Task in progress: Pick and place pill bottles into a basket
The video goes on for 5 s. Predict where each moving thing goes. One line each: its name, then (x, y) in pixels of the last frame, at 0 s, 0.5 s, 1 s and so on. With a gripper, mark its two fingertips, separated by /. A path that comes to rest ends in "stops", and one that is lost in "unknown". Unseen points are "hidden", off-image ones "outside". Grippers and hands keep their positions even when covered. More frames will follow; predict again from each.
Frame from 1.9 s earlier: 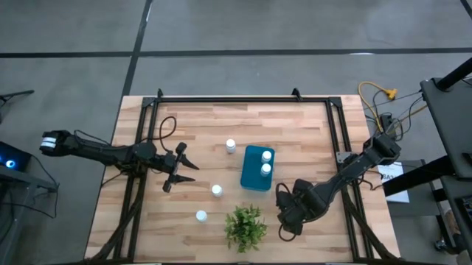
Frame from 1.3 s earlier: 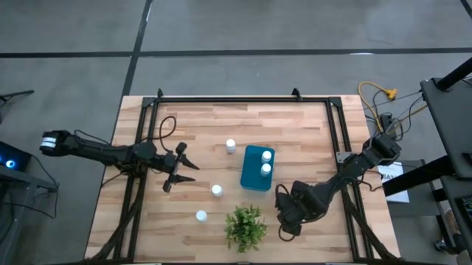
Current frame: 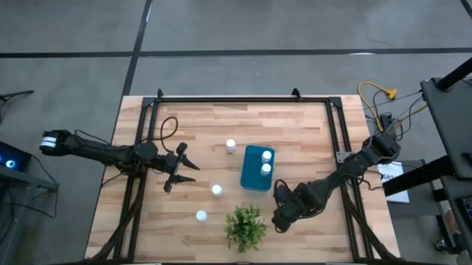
robot's right gripper: (280, 216)/(290, 204) (279, 213)/(292, 207) (276, 216)/(290, 211) (275, 212)/(289, 207) (285, 205)/(296, 195) (285, 214)/(288, 197) (298, 210)/(293, 193) (301, 207)/(289, 194) (297, 199)/(283, 190) (296, 199)/(280, 200) (289, 204)/(273, 206)

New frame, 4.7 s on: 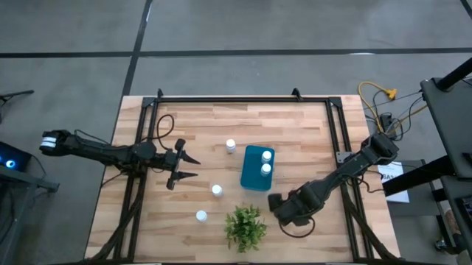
robot's right gripper: (295, 199)/(279, 201) (290, 206)/(275, 209) (293, 210)/(278, 214) (291, 211)/(277, 216) (290, 209)/(276, 213) (290, 208)/(276, 213) (289, 208)/(276, 213) (290, 209)/(276, 214) (288, 205)/(275, 210) (287, 203)/(274, 209) (283, 203)/(272, 208)

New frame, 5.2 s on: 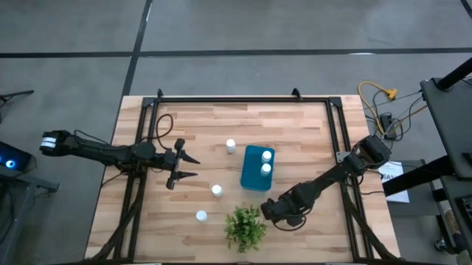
white pill bottle: hidden hidden hidden hidden hidden hidden hidden (268, 184) (262, 163) (257, 147) (255, 143)
robot's left gripper: (200, 164)/(198, 174) (200, 164)/(198, 174) (200, 164)/(198, 174) (200, 163)/(198, 173) (200, 163)/(198, 173) (200, 163)/(198, 173) (200, 163)/(198, 172) (200, 161)/(198, 172) (205, 154)/(203, 165) (220, 139)/(220, 147) (233, 135)/(231, 144)
robot's right gripper: (282, 203)/(272, 207) (284, 203)/(274, 207) (286, 204)/(274, 209) (287, 203)/(277, 208) (285, 204)/(279, 207) (279, 203)/(272, 204) (279, 194)/(272, 193) (273, 179)/(268, 174) (269, 165)/(267, 158) (261, 148)/(260, 140) (260, 146)/(259, 137)

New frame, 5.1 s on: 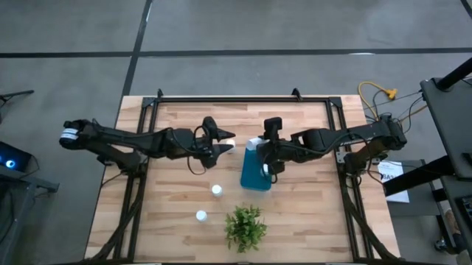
robot's left gripper: (235, 135)/(234, 145) (247, 138)/(244, 147) (253, 143)/(249, 150) (251, 140)/(247, 147) (251, 140)/(247, 146) (257, 137)/(252, 141) (257, 139)/(252, 143) stops

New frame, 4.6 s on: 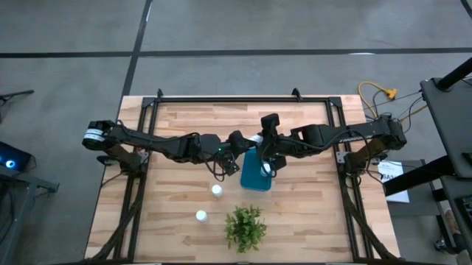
white pill bottle: (254, 141) (254, 139) (254, 137) (253, 136) (247, 137) (233, 143) (229, 148) (230, 149) (236, 147) (241, 148) (246, 149)
robot's left gripper: (256, 143)/(254, 145) (256, 141)/(254, 143) (255, 139)/(253, 142) (253, 138)/(250, 141) (245, 135)/(244, 141) (229, 138)/(228, 146) (227, 145)/(226, 153) (227, 144)/(226, 152) (237, 141)/(235, 148) (248, 139)/(245, 147) (250, 142)/(247, 149)
robot's right gripper: (260, 143)/(258, 135) (257, 143)/(256, 131) (259, 143)/(258, 126) (277, 136)/(276, 120) (299, 135)/(304, 120) (291, 141)/(295, 130) (283, 152)/(283, 152) (292, 157)/(292, 157) (294, 158)/(294, 158) (295, 158)/(295, 158) (298, 159)/(298, 159)

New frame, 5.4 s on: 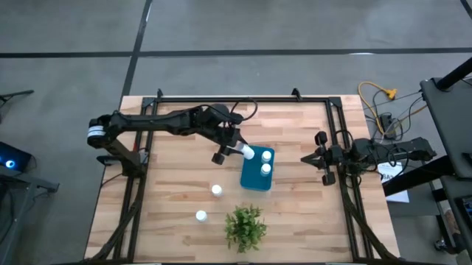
robot's left gripper: (247, 144)/(244, 151) (252, 147)/(249, 153) (256, 148)/(252, 154) (254, 150)/(250, 156) (254, 151)/(250, 156) (256, 151)/(251, 156) (254, 152)/(250, 158) (254, 152)/(250, 157) (254, 150)/(249, 158) (258, 149)/(252, 157) (257, 142)/(251, 150)

